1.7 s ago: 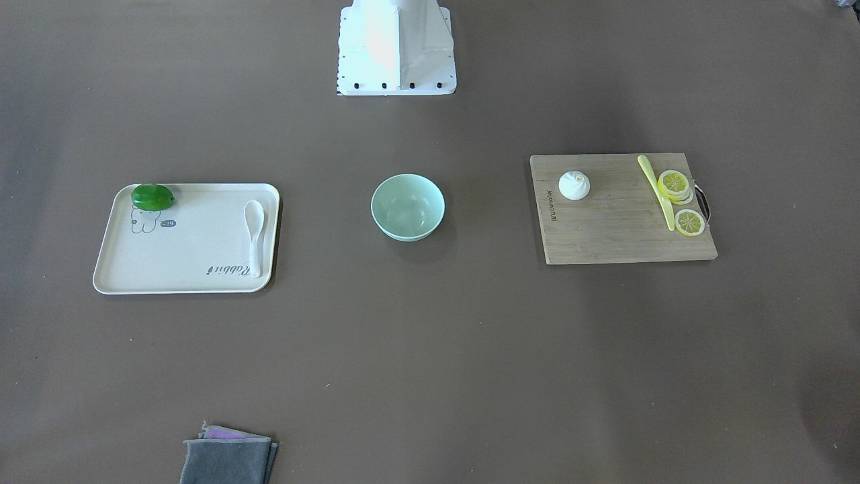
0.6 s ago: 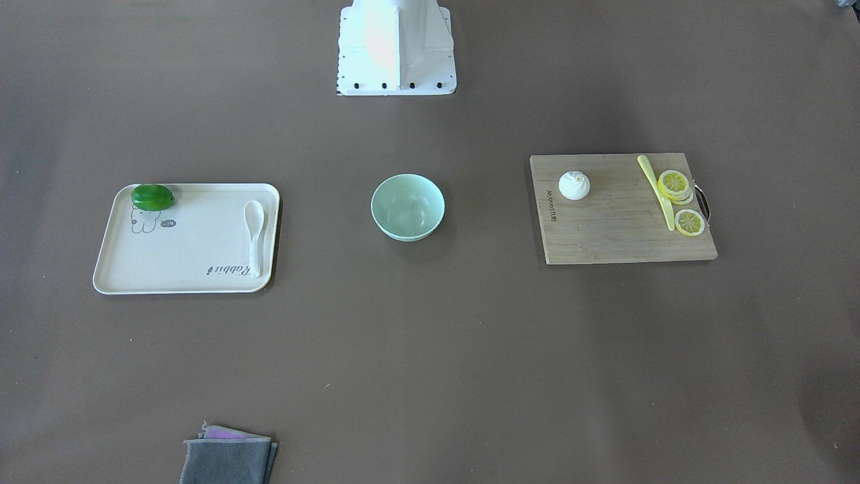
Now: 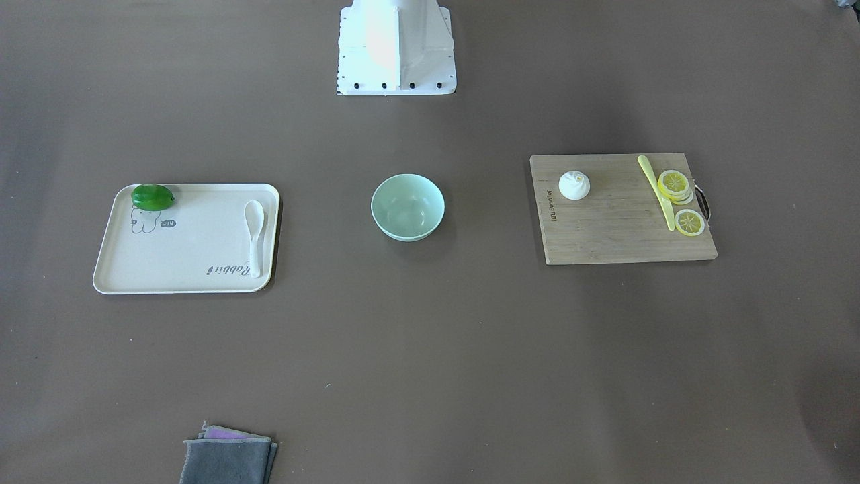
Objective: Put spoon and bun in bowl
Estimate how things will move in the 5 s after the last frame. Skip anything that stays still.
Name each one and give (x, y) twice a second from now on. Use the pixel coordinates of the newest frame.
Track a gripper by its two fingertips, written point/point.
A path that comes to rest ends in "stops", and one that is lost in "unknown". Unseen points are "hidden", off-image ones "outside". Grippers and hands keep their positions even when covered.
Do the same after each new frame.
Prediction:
robot's left gripper: outside outside outside outside outside outside/(849, 186) (835, 213)/(783, 199) (775, 220)/(725, 205) (740, 226)/(690, 209) (731, 226)/(682, 209) (730, 226)/(681, 209)
robot's right gripper: outside outside outside outside outside outside outside (108, 238)/(53, 248) (200, 240)/(149, 248) (247, 242)/(203, 250) (256, 253)/(227, 257)

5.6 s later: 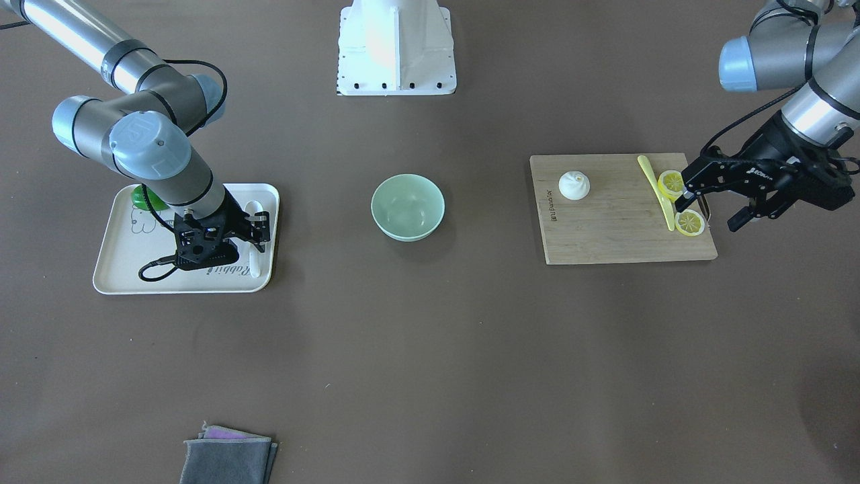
white soup spoon: (254, 234) (255, 235) (265, 235) (281, 234) (298, 233) (322, 228) (340, 223) (357, 217) (372, 212) (382, 212) (393, 211)
robot's left gripper: (728, 227)/(679, 209) (726, 229)/(677, 210) (723, 228)/(674, 209) (669, 220)/(622, 200) (625, 215)/(580, 196) (614, 203)/(573, 185) (607, 194)/(568, 176) (588, 191)/(568, 181) (577, 180)/(574, 179) (585, 179)/(583, 177) (594, 182)/(592, 181)
robot's right gripper: (263, 249)/(238, 254) (261, 251)/(248, 253) (265, 253)/(257, 255) (279, 253)/(271, 254) (301, 249)/(293, 250) (326, 245)/(317, 246) (349, 236)/(340, 237) (361, 229)/(353, 230) (377, 229)/(368, 230) (392, 228)/(383, 229) (402, 222)/(394, 223)

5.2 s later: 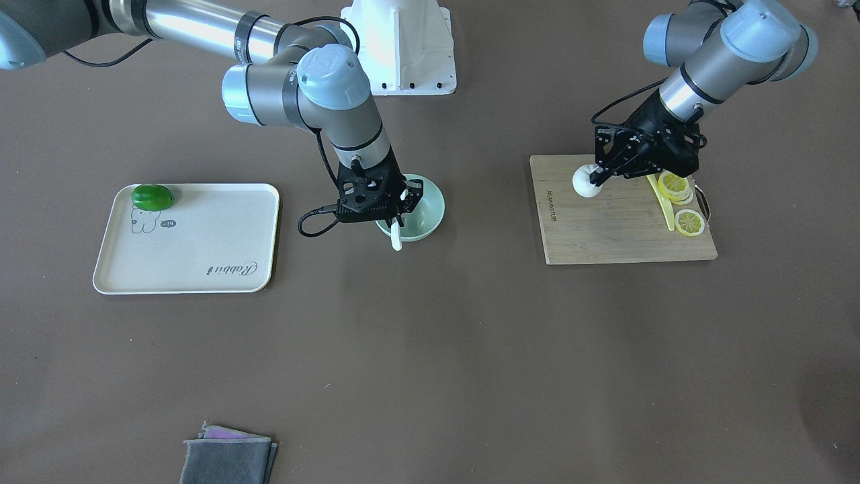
white steamed bun: (587, 180) (580, 182) (527, 185) (466, 189) (417, 196) (411, 207) (419, 204) stops
robot's left gripper: (595, 183)/(592, 182) (589, 185)/(587, 184) (553, 190)/(550, 189) (470, 186)/(468, 185) (422, 197)/(420, 196) (416, 213)/(405, 208) (442, 213)/(398, 195) (563, 249)/(508, 234) (787, 270)/(718, 260) outside/(857, 240) outside
robot's right gripper: (402, 224)/(394, 225) (418, 222)/(387, 226) (413, 221)/(364, 227) (339, 233)/(286, 241) (267, 248)/(213, 261) (240, 253)/(185, 266) (206, 262)/(148, 271) (84, 264)/(22, 273) outside outside outside

